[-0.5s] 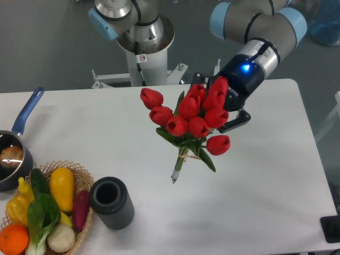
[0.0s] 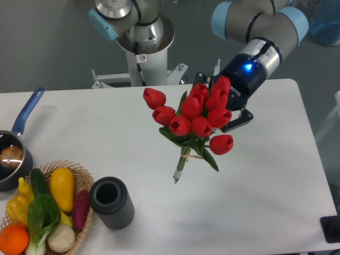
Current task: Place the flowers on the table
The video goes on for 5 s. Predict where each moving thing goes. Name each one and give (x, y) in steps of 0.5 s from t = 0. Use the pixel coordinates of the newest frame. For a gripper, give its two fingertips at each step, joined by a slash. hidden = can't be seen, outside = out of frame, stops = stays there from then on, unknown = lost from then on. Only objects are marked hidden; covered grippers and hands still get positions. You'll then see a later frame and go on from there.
bouquet of red tulips: (191, 123) (200, 122) (208, 122) (205, 133) (198, 146) (197, 151) (198, 151) (192, 153) (186, 156) (180, 160) (176, 164)
gripper: (200, 138)/(185, 125) (202, 138)/(186, 125) (217, 136)/(201, 124) (219, 143)/(203, 133) (212, 151)/(196, 143) (216, 151)/(201, 144) (218, 146)/(204, 139) (212, 147)/(198, 141) (206, 149)/(193, 143) (195, 155)/(183, 148) (191, 157)/(180, 150)

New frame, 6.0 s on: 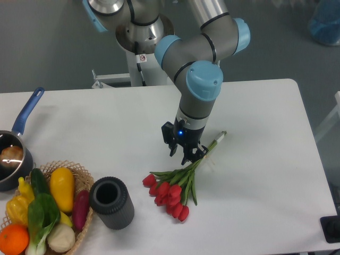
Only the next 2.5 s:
gripper: (184, 162)/(173, 154) (191, 164)/(167, 147) (195, 160)/(168, 144) (231, 158)/(199, 144) (255, 149)/(226, 134) (263, 133)/(232, 120)

